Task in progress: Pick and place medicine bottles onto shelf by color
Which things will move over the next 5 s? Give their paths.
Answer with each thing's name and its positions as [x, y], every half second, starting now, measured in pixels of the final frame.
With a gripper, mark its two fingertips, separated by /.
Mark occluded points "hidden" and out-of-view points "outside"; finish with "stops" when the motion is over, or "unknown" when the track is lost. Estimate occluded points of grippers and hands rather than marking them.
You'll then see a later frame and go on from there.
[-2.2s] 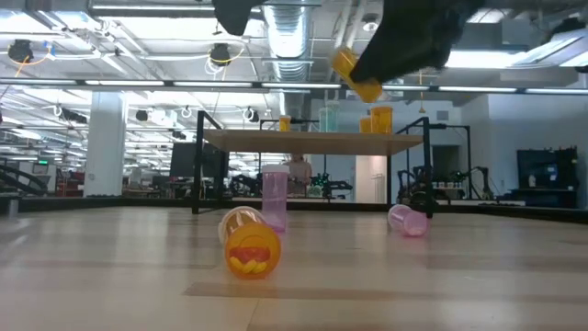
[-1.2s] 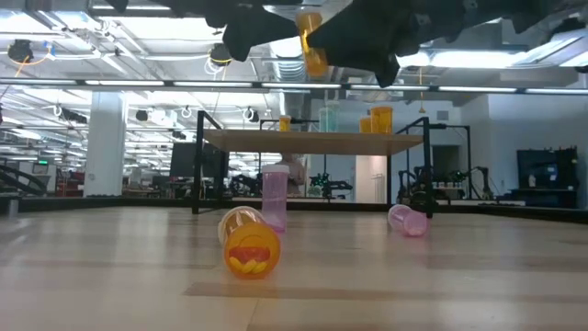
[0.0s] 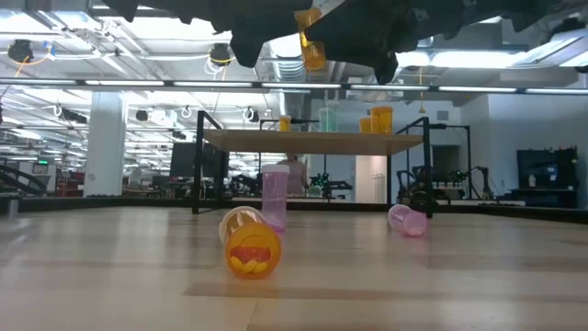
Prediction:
small orange pill bottle: [311, 36] [308, 39] [296, 64] [281, 95] [282, 110] [280, 117] stops
robot's left gripper: [310, 21]/[309, 5] [310, 22]/[309, 9] [293, 54]/[298, 50] [278, 84]/[284, 81] [280, 101]/[285, 99] [277, 108]/[283, 107] [283, 116]/[289, 115] [278, 122]/[287, 120] [278, 108]/[289, 104] [284, 50]/[292, 43] [276, 54]/[281, 47]
robot's right gripper: [305, 39]/[308, 53] [305, 29]/[309, 58] [329, 20]/[333, 58] [328, 23]/[333, 60] [327, 23]/[332, 60] [327, 24]/[332, 61] [327, 27]/[333, 63] [328, 30]/[334, 65] [328, 35]/[334, 69] [333, 60]/[343, 81] [358, 83]/[374, 90]

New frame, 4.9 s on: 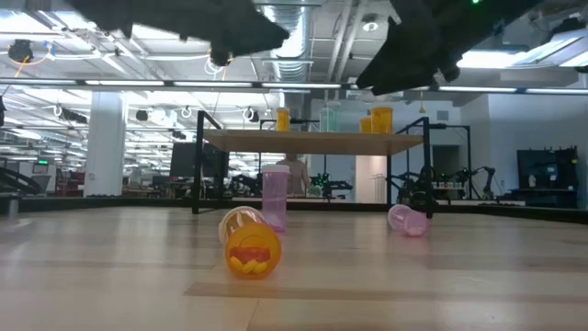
robot's left gripper: [282, 43]/[288, 37] [270, 71]/[274, 66] [270, 73]/[274, 68] [269, 78]/[273, 74] stops
robot's right gripper: [355, 85]/[372, 92] [355, 105]/[357, 106] [343, 142]/[344, 142] [334, 121]/[334, 121] [339, 123]/[339, 123] [344, 125]/[344, 125] [342, 128]/[342, 128] [338, 124]/[338, 124] [343, 126]/[343, 126] [339, 128]/[339, 128] [337, 128]/[337, 128]

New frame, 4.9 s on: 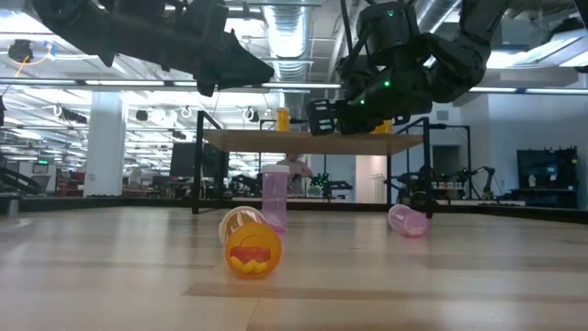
orange bottle with red and yellow pills: [249, 244] [249, 244] [249, 244] [249, 244] [249, 244] [249, 244] [250, 244] [260, 243] [273, 239] [288, 71] [333, 3]
robot's left gripper: [269, 79]/[273, 74] [269, 79]/[273, 74] [269, 83]/[272, 78] [260, 35]/[261, 26] outside outside outside outside outside outside outside
robot's right gripper: [338, 128]/[338, 128] [335, 128]/[335, 128] [342, 67]/[342, 67] outside outside/[325, 35] [246, 167]/[294, 197] [241, 209]/[291, 226] [269, 264]/[303, 260] [311, 276]/[321, 267] [294, 81]/[302, 95] [331, 9]/[336, 23]

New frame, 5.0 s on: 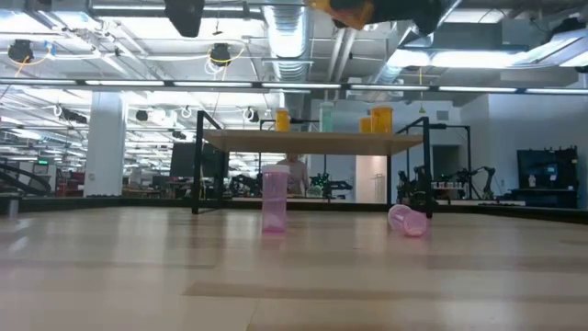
orange bottle with red and yellow pills: [333, 3] [321, 2] [321, 1] [321, 1] [321, 1] [316, 11] [293, 67] [281, 102] [279, 109] [279, 100] [284, 112]
robot's left gripper: outside outside [292, 2]/outside [297, 3]/outside outside outside [279, 62]/[284, 58] [277, 98]/[282, 96] [275, 102]/[279, 100] [274, 89]/[279, 87] [284, 107]/[289, 105]
robot's right gripper: [331, 9]/[336, 23] outside/[307, 16] outside/[307, 7] outside/[307, 7] outside/[307, 8] outside/[318, 21] outside/[342, 32] [340, 2]/[345, 38] [339, 3]/[344, 39] [336, 6]/[343, 41] [337, 8]/[343, 43]

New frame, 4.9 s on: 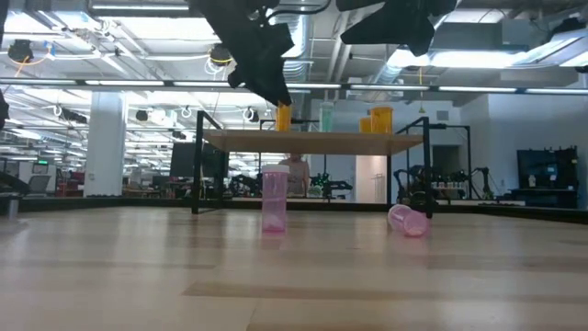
pink pill bottle: [407, 221] [407, 221] [407, 221] [407, 221] [407, 221] [407, 221] [407, 221] [390, 219] [396, 219] [379, 190] [283, 30]
robot's left gripper: [282, 106]/[287, 105] [279, 107]/[284, 106] [273, 111]/[282, 109] [271, 95]/[281, 92] [252, 23]/[258, 12] outside outside outside outside outside outside
robot's right gripper: [337, 8]/[343, 42] [338, 9]/[344, 43] [338, 9]/[344, 43] [338, 10]/[344, 44] [365, 67]/[379, 94] [398, 136]/[414, 154] [410, 219]/[436, 230] [380, 212]/[412, 225] [400, 228]/[419, 231] [384, 196]/[394, 200] [294, 41]/[302, 55]

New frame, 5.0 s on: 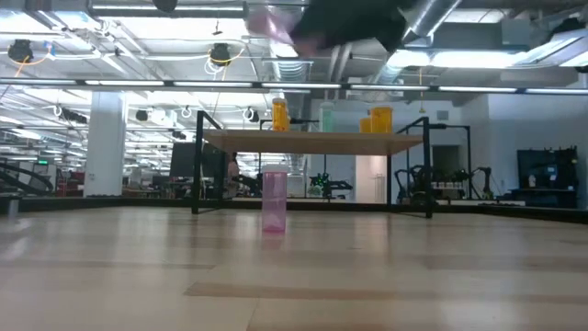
pink pill bottle: [283, 30] hidden hidden hidden hidden hidden hidden hidden hidden [247, 15] [245, 60]
robot's left gripper: outside outside outside outside outside outside outside outside outside [240, 6]/outside [238, 56]/[243, 52]
robot's right gripper: [294, 41]/[302, 55] outside outside outside outside outside outside outside outside [297, 22]/[309, 48] [298, 23]/[310, 49]

